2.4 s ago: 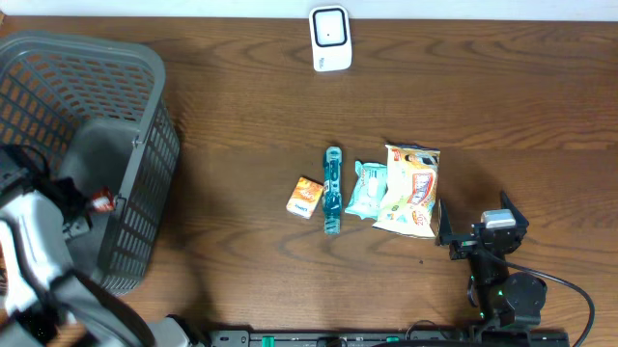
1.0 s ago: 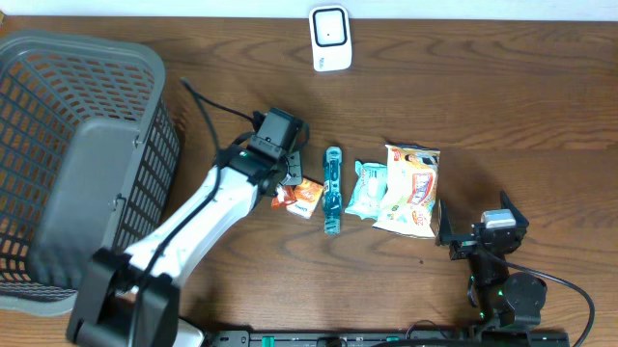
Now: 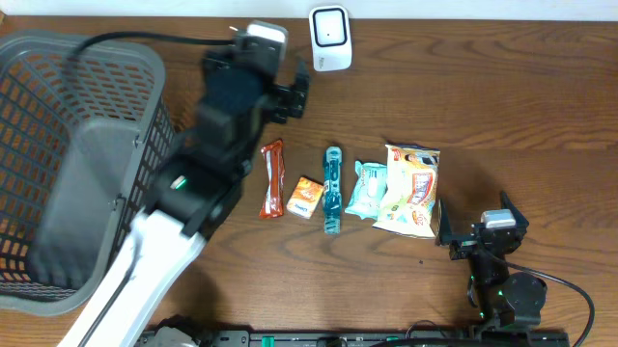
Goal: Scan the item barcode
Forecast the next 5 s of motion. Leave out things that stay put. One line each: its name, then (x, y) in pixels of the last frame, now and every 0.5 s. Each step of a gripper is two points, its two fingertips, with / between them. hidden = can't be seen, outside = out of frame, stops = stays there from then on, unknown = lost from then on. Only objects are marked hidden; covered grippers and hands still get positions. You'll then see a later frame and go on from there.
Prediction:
robot's left gripper: (237, 46)/(298, 60) (144, 64)/(219, 92) (82, 150)/(173, 168) (53, 218)/(157, 233) (47, 313)/(153, 341) (39, 336)/outside (57, 321)/(166, 340) (72, 300)/(174, 320) (72, 300)/(174, 320) (67, 300)/(171, 313) (65, 300)/(169, 309)
robot's right gripper: (442, 199)/(496, 192) (442, 199)/(496, 192) (437, 200)/(487, 193) (392, 245)/(401, 232) (388, 251)/(395, 241) (399, 189)/(430, 195) (309, 179)/(352, 184) (306, 165)/(346, 174) (319, 164)/(352, 173) (316, 175)/(362, 151) (344, 176)/(352, 121)

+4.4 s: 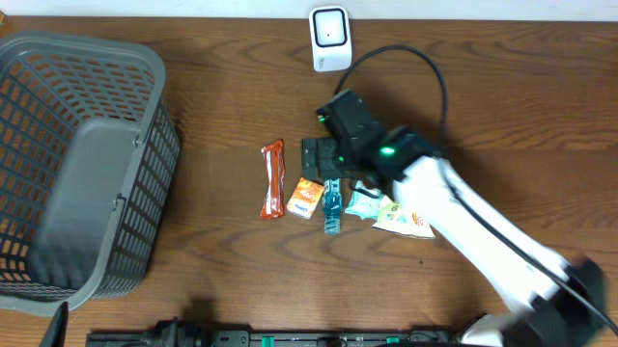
red snack bar: (272, 178) (272, 178) (272, 178) (272, 178) (272, 178) (272, 178) (252, 169) stops
small orange box: (305, 198) (305, 198) (305, 198) (305, 198) (304, 198) (303, 199) (290, 161) (289, 150) stops
blue mouthwash bottle: (332, 190) (332, 190) (332, 190) (332, 190) (331, 191) (330, 192) (317, 172) stops
robot's left gripper: (68, 300)/(172, 314) (65, 300)/(169, 309) (81, 290)/(178, 301) (100, 284)/(187, 297) (106, 284)/(190, 297) (109, 284)/(191, 298) (110, 284)/(192, 298) (114, 285)/(194, 299) (118, 286)/(196, 300) (130, 239)/(202, 254) (140, 223)/(207, 239)
robot's right gripper: (305, 160)/(354, 154) (340, 179)/(357, 125) (364, 189)/(342, 143) (363, 189)/(338, 151) (349, 195)/(321, 158) (337, 193)/(323, 173) (320, 174)/(323, 152) (316, 173)/(330, 152) (313, 173)/(337, 139) (335, 187)/(349, 147) (338, 182)/(348, 149)

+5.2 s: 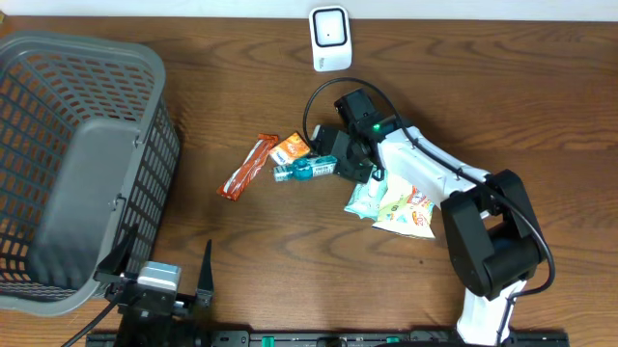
small orange box: (290, 149) (305, 111) stops
blue mouthwash bottle: (316, 168) (315, 161) (318, 172) (321, 184) (326, 151) (331, 104) (325, 41) (331, 12) (348, 11) (408, 21) hidden
robot's left gripper: (140, 224)/(208, 239) (142, 225)/(208, 241) (153, 238)/(214, 254) (153, 239)/(215, 255) (164, 259)/(220, 275) stops
robot's right gripper: (343, 171)/(349, 153) (342, 169)/(345, 160) (334, 185)/(339, 177) (343, 211)/(347, 203) (357, 204)/(363, 193) (354, 133)/(362, 123) (352, 65)/(362, 56) (350, 20)/(357, 12) (367, 17)/(373, 10) (468, 35)/(477, 27) (602, 131)/(616, 130)

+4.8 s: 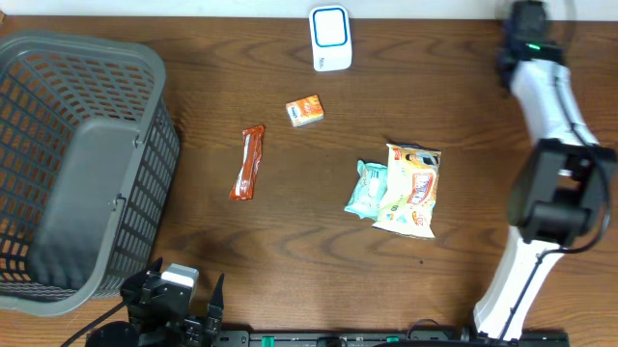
mint green wipes pack: (368, 190) (368, 190) (368, 190) (368, 190) (367, 191) (364, 193) (354, 196) stops
yellow and white snack bag: (408, 191) (408, 191) (408, 191) (408, 191) (411, 193) (402, 186) (367, 178) (368, 185) (371, 187) (374, 165) (397, 125)
robot's right gripper: (552, 77)/(566, 72) (604, 165)/outside (580, 54)/(616, 84) (395, 160)/(442, 175) (387, 189)/(428, 201) (400, 196)/(401, 196) (354, 190)/(355, 191) (354, 200)/(354, 201) (355, 199)/(355, 201) (359, 189)/(359, 190) (404, 121)/(405, 121)

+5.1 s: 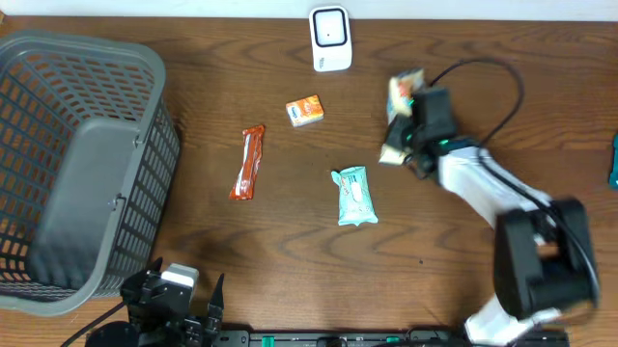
yellow and white snack bag: (403, 117) (387, 112) (385, 140) (383, 168) (355, 82) (323, 26) (322, 15) (322, 17) (317, 17) (315, 14) (332, 18)
robot's right gripper: (395, 133)/(396, 134) (379, 120)/(380, 121) (365, 179)/(365, 181) (365, 177)/(365, 179) (355, 92)/(356, 92) (316, 8)/(317, 8) (327, 2)/(328, 3) (320, 10)/(321, 10) (320, 10)/(321, 11) (310, 10)/(310, 10) (316, 3)/(316, 3)

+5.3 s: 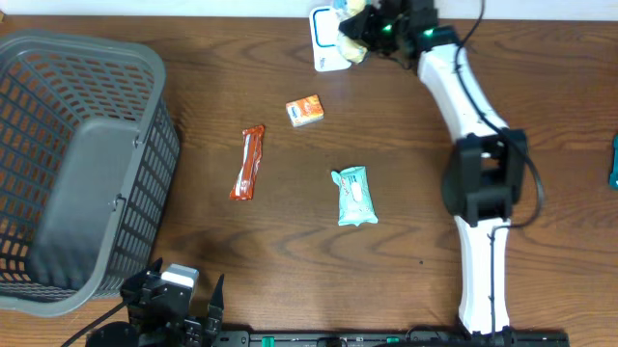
mint green wipes pack: (354, 196) (354, 196) (354, 196) (354, 196) (350, 197) (346, 199) (336, 203) (327, 207) (324, 209) stops
yellow and white snack bag: (352, 27) (433, 76) (514, 125) (595, 173) stops
robot's right gripper: (351, 29)/(351, 30) (566, 81)/(566, 82) (605, 143)/outside (389, 111)/(441, 123) (334, 186)/(372, 180) (340, 190)/(371, 185) (355, 198)/(366, 195) (321, 207)/(322, 206) (308, 207)/(308, 207) (312, 202)/(312, 202) (323, 193)/(323, 193)

